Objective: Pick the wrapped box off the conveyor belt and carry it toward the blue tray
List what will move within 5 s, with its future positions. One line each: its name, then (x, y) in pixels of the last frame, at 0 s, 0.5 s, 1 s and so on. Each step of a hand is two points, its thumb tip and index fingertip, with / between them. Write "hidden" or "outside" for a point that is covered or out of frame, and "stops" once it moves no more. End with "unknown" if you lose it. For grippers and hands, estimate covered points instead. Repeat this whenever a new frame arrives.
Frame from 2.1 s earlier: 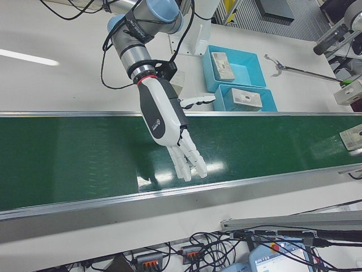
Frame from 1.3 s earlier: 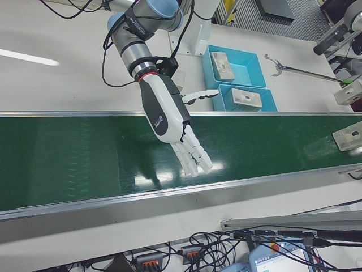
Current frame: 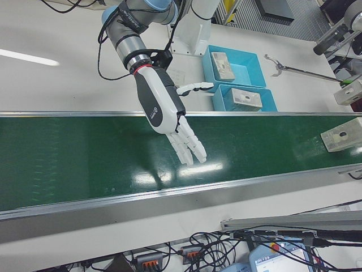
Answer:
plastic-wrapped white box: (348, 134) (343, 134) (339, 134) (334, 135) (330, 135) (325, 135) (320, 135) (314, 136) (308, 136) (302, 136) (296, 137)
white five-fingered robot hand: (213, 85)/(204, 162) (212, 86)/(203, 162) (210, 86)/(201, 162) (210, 86)/(201, 162) (210, 86)/(200, 162) (211, 88)/(200, 163) (212, 91)/(200, 164) (214, 95)/(202, 166) (214, 98)/(206, 169) (215, 99)/(208, 171) (216, 100)/(210, 171)

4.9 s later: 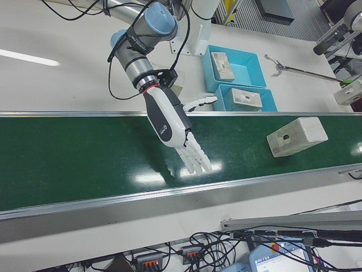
plastic-wrapped white box: (297, 137) (291, 137) (284, 137) (278, 137) (271, 137) (263, 138) (256, 138) (249, 139) (241, 139) (232, 139) (226, 139)
white five-fingered robot hand: (217, 99)/(210, 171) (215, 105)/(209, 171) (216, 106)/(210, 172) (216, 107)/(212, 173) (217, 107)/(213, 174) (218, 107)/(214, 174) (218, 108)/(215, 174) (218, 109)/(215, 175) (219, 111)/(216, 177) (219, 113)/(217, 178) (219, 114)/(218, 175)

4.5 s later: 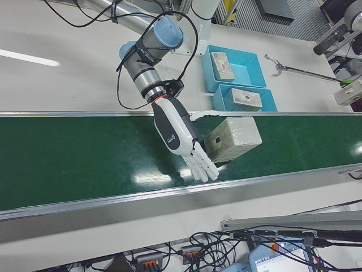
plastic-wrapped white box: (232, 139) (226, 139) (219, 138) (216, 135) (227, 123) (249, 99) (271, 76) (268, 66) (266, 55) (262, 50) (257, 64)
white box with printed side: (351, 92) (351, 92) (351, 92) (351, 92) (352, 95) (356, 102) (359, 109) hidden hidden hidden hidden
white five-fingered robot hand: (219, 113)/(217, 178) (219, 114)/(218, 175) (219, 115)/(219, 173) (221, 111)/(221, 162) (232, 98)/(231, 138) (255, 77)/(254, 116) (278, 56)/(277, 94) (274, 46)/(277, 83) (270, 35)/(278, 73) (267, 27)/(279, 64) (266, 31)/(281, 66)

